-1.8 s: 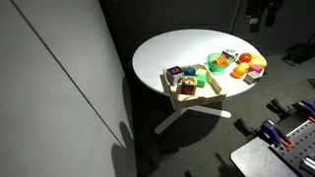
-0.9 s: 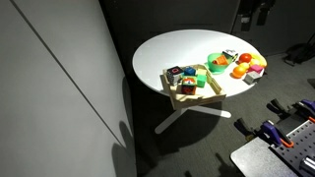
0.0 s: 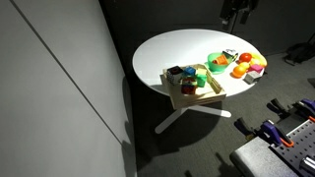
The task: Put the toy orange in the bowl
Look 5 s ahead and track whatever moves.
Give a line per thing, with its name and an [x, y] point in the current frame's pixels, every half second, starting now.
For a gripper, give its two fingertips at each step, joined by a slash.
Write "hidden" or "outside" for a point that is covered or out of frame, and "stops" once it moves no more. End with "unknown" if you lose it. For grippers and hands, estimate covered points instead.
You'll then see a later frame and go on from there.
gripper: [243, 24]/[227, 30] [253, 21]/[234, 26] [262, 16]/[242, 20] [265, 20]/[246, 24] [267, 24]/[248, 29] [267, 25]/[248, 29] [269, 28]/[250, 32] [273, 37]/[256, 42] [267, 49]/[252, 53] [259, 56]/[246, 59] [259, 57]/[246, 60]

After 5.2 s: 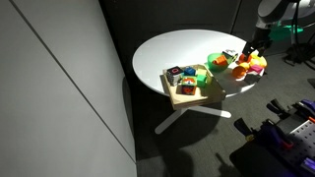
toy orange: [239, 72] [239, 72] [239, 72] [239, 72] [239, 72] [239, 72] [239, 71] [241, 66] [240, 60] [232, 55] [224, 54]
gripper: [259, 57]/[246, 60] [256, 60]/[243, 63] [250, 62]/[238, 66] [246, 64]/[235, 68] [245, 66]/[234, 70] [244, 69]/[234, 72] [244, 69]/[235, 71] [246, 65]/[237, 67] [246, 59]/[236, 60] [238, 53]/[229, 54] [229, 52]/[220, 53]

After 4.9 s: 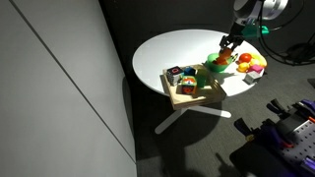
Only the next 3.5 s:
toy orange: [225, 53] [218, 58] [213, 58] stops
gripper: [230, 52]/[221, 53] [224, 54]/[214, 55] [225, 53]/[214, 53] [230, 50]/[219, 49] [243, 47]/[231, 46] [256, 43]/[242, 44] [260, 39]/[245, 42] [259, 37]/[244, 41]

